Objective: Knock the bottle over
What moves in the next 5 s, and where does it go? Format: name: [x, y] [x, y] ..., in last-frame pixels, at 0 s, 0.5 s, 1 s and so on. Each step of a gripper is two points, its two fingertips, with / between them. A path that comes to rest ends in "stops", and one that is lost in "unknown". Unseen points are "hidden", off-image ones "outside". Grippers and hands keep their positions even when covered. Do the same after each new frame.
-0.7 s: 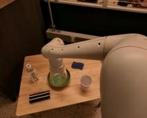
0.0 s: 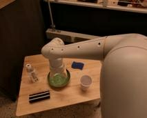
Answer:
small white bottle: [32, 74] [32, 74] [32, 74] [32, 74] [32, 74] [32, 74] [32, 74] [32, 74] [32, 74] [32, 74] [35, 71]
robot's right gripper: [52, 77]/[66, 76] [52, 77]/[66, 76] [52, 77]/[66, 76] [52, 77]/[66, 75] [44, 67]/[58, 65] [31, 60]/[40, 57] [24, 57]/[25, 57] [15, 68]/[16, 67] [10, 72]/[11, 72] [16, 69]/[17, 69] [26, 67]/[27, 67]

